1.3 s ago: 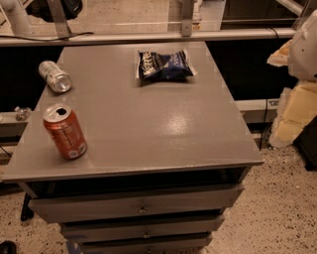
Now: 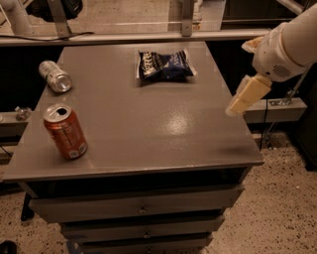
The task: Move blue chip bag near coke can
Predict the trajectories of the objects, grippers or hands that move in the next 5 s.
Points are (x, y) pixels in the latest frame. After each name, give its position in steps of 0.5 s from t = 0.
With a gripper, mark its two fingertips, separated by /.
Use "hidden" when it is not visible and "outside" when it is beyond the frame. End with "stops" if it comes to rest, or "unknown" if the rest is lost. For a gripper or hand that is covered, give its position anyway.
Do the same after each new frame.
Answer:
blue chip bag: (165, 66) (165, 66) (165, 66) (165, 66) (161, 66) (159, 67) (165, 69) (171, 70) (177, 83) (175, 102) (170, 121)
robot gripper: (243, 47)/(229, 112) (225, 42)/(205, 97) (210, 41)/(186, 87) (193, 45)/(170, 80) (179, 54)/(167, 72) (173, 60)/(170, 67) (178, 58)/(177, 64) (183, 57)/(183, 61) (191, 68)/(191, 72) (192, 91)/(191, 96) (190, 106)/(189, 111)

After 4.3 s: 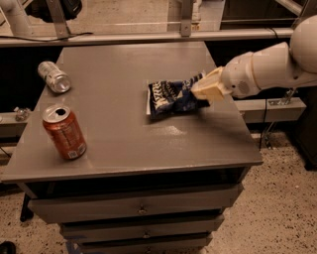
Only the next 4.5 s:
blue chip bag: (177, 96) (172, 114) (159, 126) (144, 133) (128, 141) (123, 140) (120, 139) stops
robot gripper: (193, 86)/(192, 91) (191, 101)/(190, 106) (179, 109)/(178, 114) (162, 113)/(161, 119) (146, 118)/(145, 124) (140, 120)/(139, 125) (139, 120)/(138, 126) (142, 117)/(138, 133) (152, 106)/(139, 154) (175, 95)/(160, 152)

